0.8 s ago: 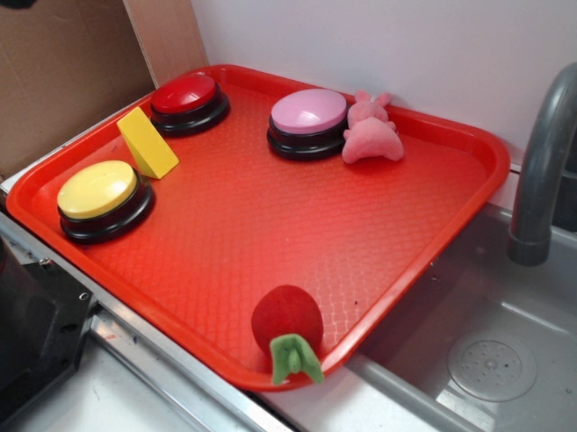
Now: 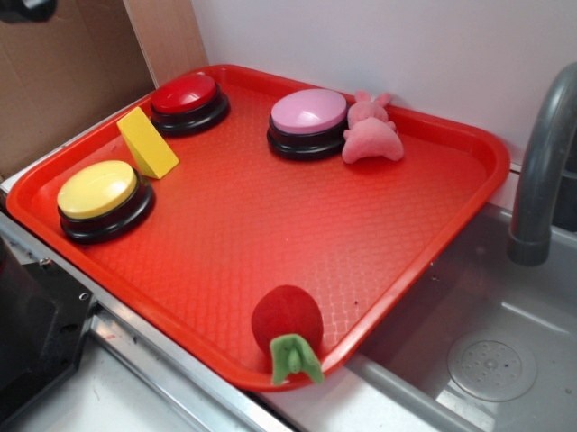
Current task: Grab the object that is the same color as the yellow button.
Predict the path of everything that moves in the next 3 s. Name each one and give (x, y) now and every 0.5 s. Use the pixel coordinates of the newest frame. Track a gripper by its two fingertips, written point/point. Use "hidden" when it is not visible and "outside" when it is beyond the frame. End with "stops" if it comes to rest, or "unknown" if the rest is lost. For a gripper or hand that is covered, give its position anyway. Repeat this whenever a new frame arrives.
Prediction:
yellow wedge block: (148, 145) (148, 145) (148, 145) (148, 145) (150, 147) (139, 142) (125, 83)
robot's right gripper: outside/(40, 16) (27, 51)/(90, 47) (76, 91)/(139, 87) (115, 121)/(172, 119) (142, 147)/(188, 147) (136, 151)/(163, 150) (125, 85)/(154, 81)

